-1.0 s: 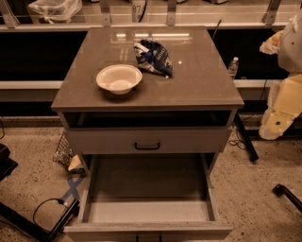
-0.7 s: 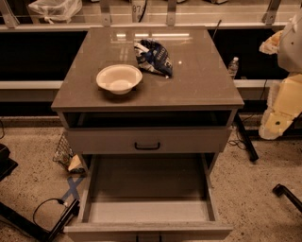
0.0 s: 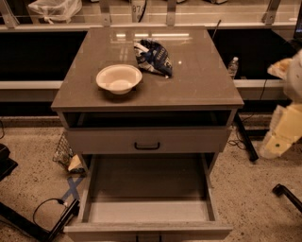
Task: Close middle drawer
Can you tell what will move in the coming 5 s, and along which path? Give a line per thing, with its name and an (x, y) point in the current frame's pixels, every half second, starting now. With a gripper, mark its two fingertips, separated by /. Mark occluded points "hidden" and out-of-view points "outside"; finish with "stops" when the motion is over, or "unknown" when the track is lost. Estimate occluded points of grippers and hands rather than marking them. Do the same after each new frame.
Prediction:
robot gripper: (269, 70)/(264, 154) (272, 113)/(262, 189) (270, 147)/(253, 217) (273, 146)/(252, 216) (264, 153)/(244, 221) (243, 183)/(229, 232) (223, 212)/(213, 240) (210, 226)/(205, 240) (212, 227)/(207, 238) (211, 229)/(208, 239) (211, 231)/(208, 239)

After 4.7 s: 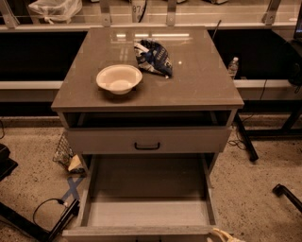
gray drawer with black handle: (148, 200) (148, 201) (148, 201) (148, 201) (148, 201) (148, 201) (148, 201) (148, 197) (148, 193) (148, 187) (148, 173)
robot gripper: (211, 230)/(208, 239) (211, 231)/(208, 239) (207, 240)/(206, 240) (213, 232)/(212, 237) outside outside outside outside (184, 234)/(183, 239) (185, 226)/(184, 231) (186, 214)/(185, 219)

